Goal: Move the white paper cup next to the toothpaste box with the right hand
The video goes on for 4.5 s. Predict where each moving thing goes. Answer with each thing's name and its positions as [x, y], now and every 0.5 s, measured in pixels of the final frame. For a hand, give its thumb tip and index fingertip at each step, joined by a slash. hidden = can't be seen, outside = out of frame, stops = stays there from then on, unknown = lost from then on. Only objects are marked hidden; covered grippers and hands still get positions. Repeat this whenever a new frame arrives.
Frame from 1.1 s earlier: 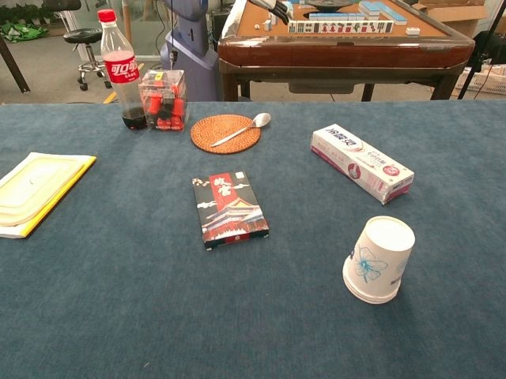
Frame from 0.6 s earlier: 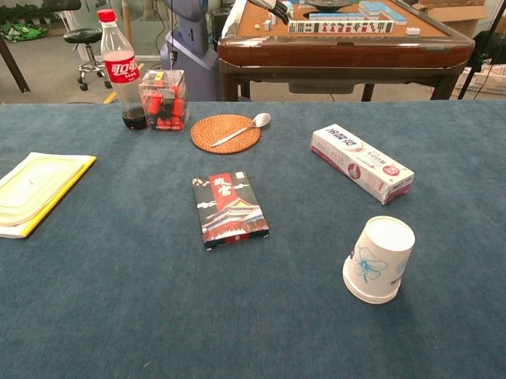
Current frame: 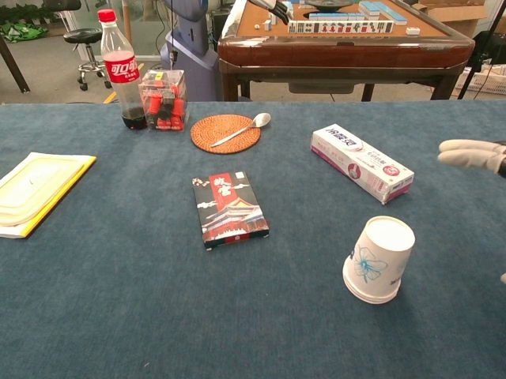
white paper cup with blue flower: [379, 260] [379, 260] [373, 253] [357, 234] [339, 217] [321, 199] [306, 183] [298, 177] stops
right robot hand: [502, 279]/[439, 158] [425, 286]/[370, 177] [391, 275]/[345, 176] [372, 256]/[336, 164] [353, 238]/[323, 150] [336, 219]/[309, 135] [320, 202]/[297, 121] [327, 198]/[300, 117] [429, 198]/[393, 105] outside

